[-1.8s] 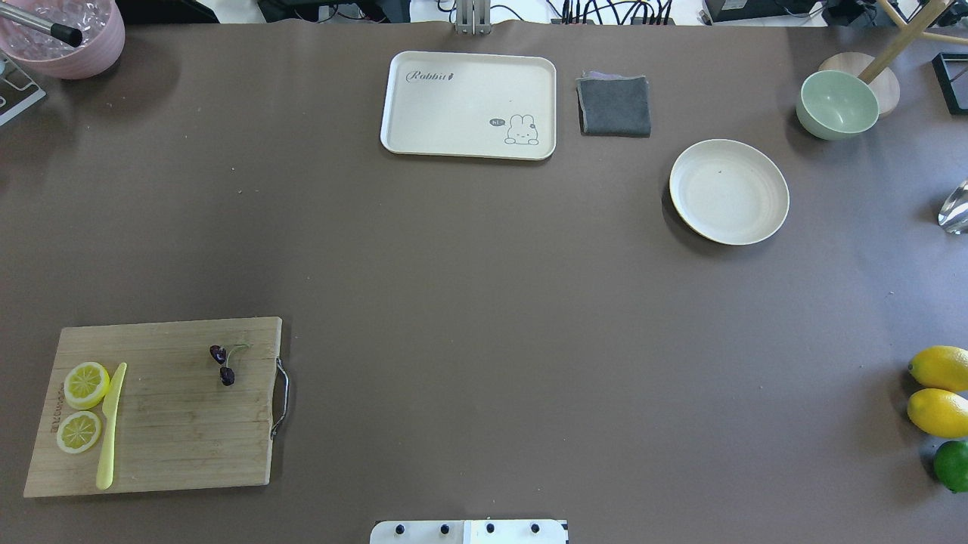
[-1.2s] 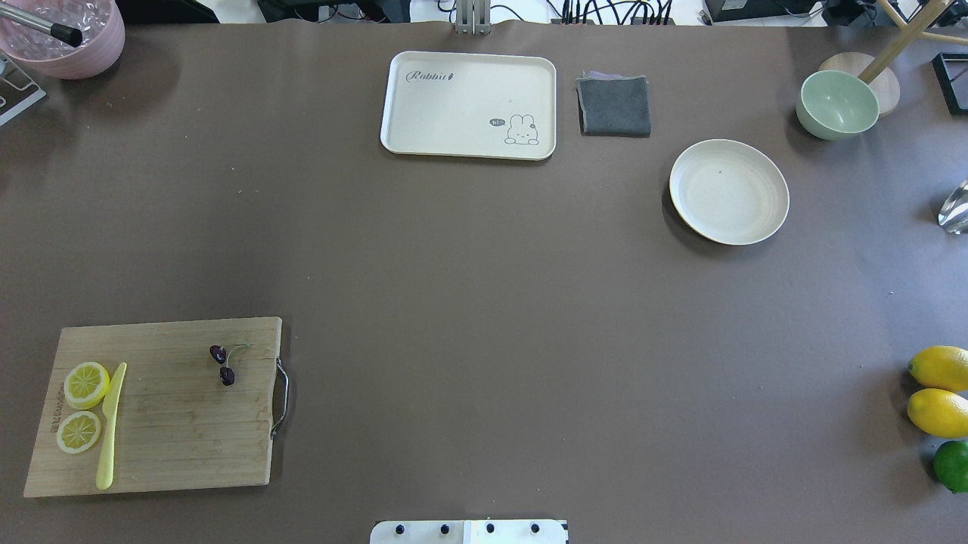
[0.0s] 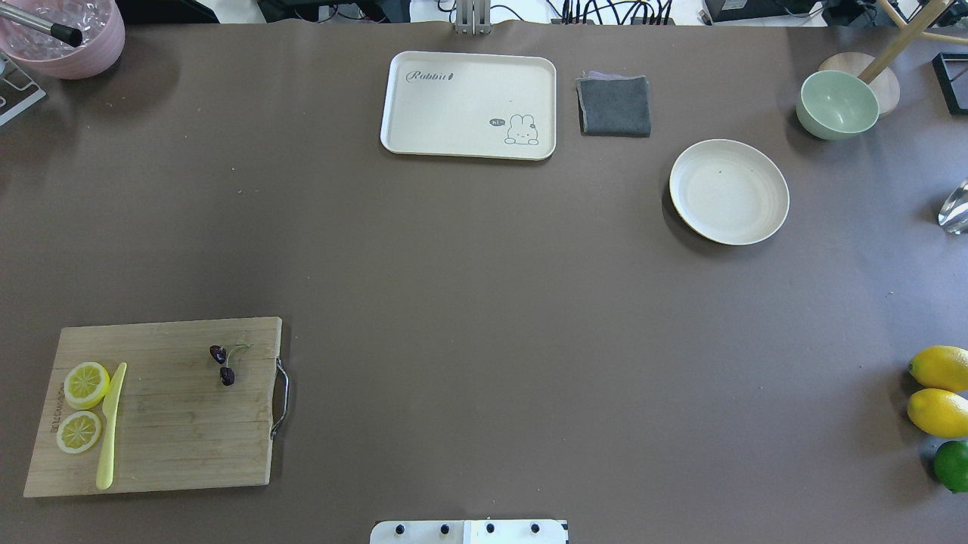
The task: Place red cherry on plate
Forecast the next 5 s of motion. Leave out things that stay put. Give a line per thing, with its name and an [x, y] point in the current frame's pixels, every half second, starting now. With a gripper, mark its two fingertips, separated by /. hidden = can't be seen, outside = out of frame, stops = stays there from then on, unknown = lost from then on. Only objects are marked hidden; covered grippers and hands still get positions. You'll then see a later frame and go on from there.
round cream plate: [729, 192] [729, 192] [729, 192] [729, 192] [729, 192] [729, 192] [729, 192] [709, 192] [672, 188] [615, 177] [558, 199]
robot's right gripper: outside outside outside outside [875, 159]/[932, 158] [784, 171]/[836, 165] [760, 200]/[807, 195] [760, 199]/[773, 198] [734, 181]/[736, 181] [688, 164]/[691, 164] [574, 210]/[577, 210]

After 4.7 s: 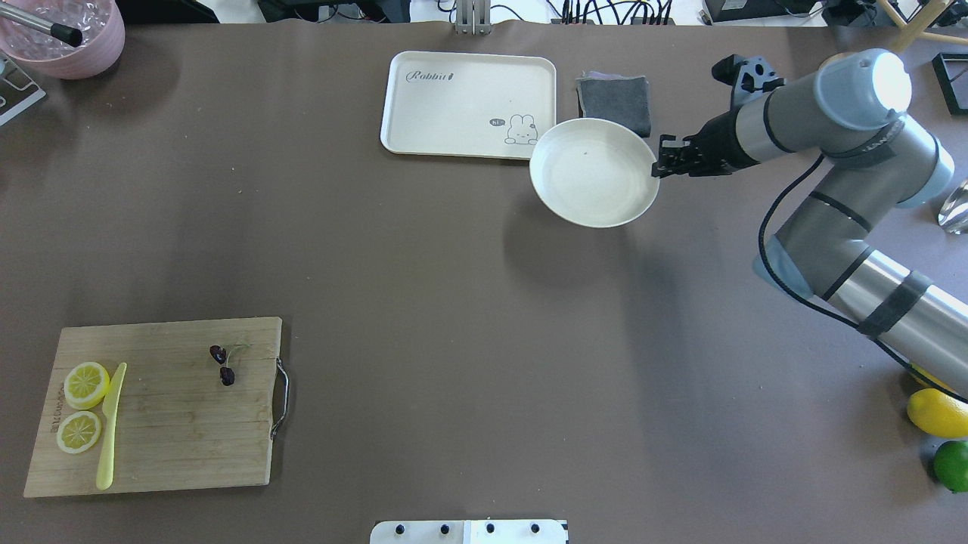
round cream plate: [594, 172] [537, 214] [480, 256] [452, 277] stops
robot's left gripper: outside outside outside outside [10, 154]/[68, 150] [134, 253]/[192, 242] [182, 324]/[239, 311] [190, 346]/[244, 334] [193, 355]/[237, 345] [206, 355]/[228, 350] [218, 347]/[222, 346]
robot's right gripper: [651, 172]/[653, 173] [544, 234]/[546, 234] [515, 261]/[517, 261] [514, 244]/[546, 246] [589, 184]/[636, 193] [639, 166]/[686, 176] [647, 163]/[694, 172] [649, 160]/[697, 169] stops

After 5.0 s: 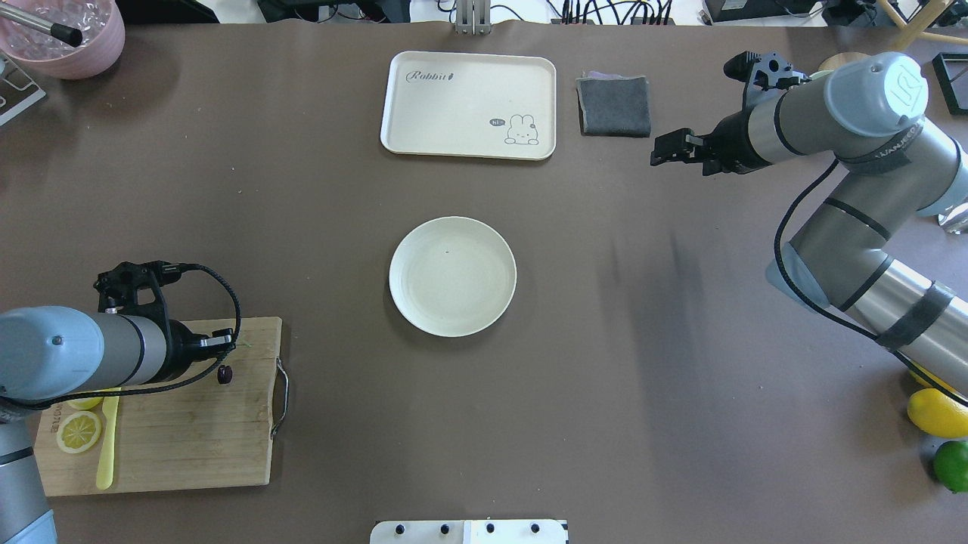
pair of dark red cherries: [221, 361] [245, 328] [334, 289] [419, 298] [460, 286] [471, 272] stops
robot's left gripper: [218, 348]/[222, 347] [229, 315]/[234, 314] [328, 280]/[332, 278] [416, 295]/[419, 294] [454, 281]/[457, 279] [464, 263]/[467, 261] [464, 255]/[467, 253] [445, 262]/[471, 249] [425, 253]/[470, 229] [309, 202]/[360, 189] [58, 114]/[115, 127]
robot's right gripper: [655, 159]/[703, 168] [659, 162]/[707, 171] [663, 167]/[711, 176] [664, 172]/[712, 180] [664, 174]/[712, 183] [665, 179]/[714, 188] [664, 180]/[713, 189] [664, 180]/[712, 189] [664, 180]/[712, 189] [688, 182]/[736, 190] [811, 163]/[865, 163]

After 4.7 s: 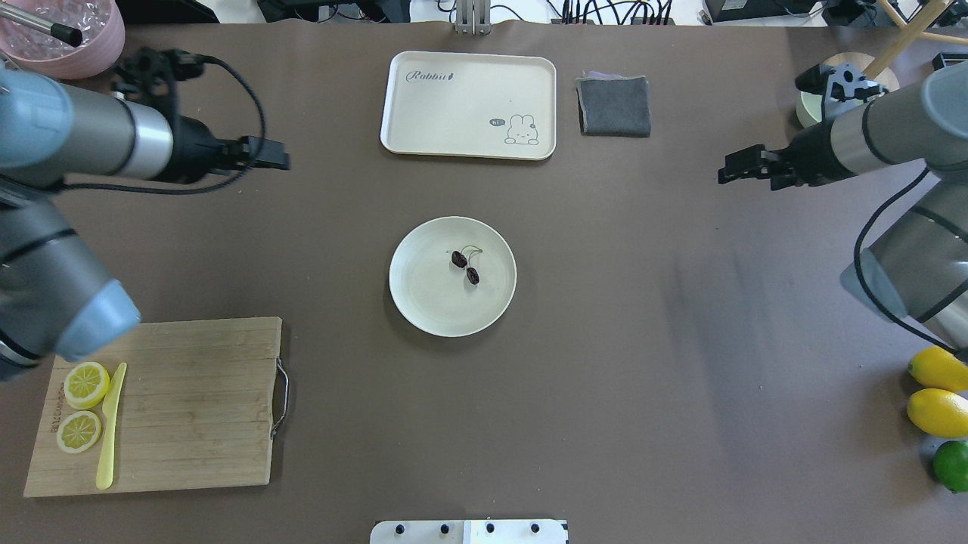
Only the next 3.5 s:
robot's left gripper: [230, 167]/[284, 163] outside/[34, 119] outside outside outside outside stops
robot's right gripper: [723, 176]/[772, 182] [869, 168]/[926, 163] outside outside outside outside stops

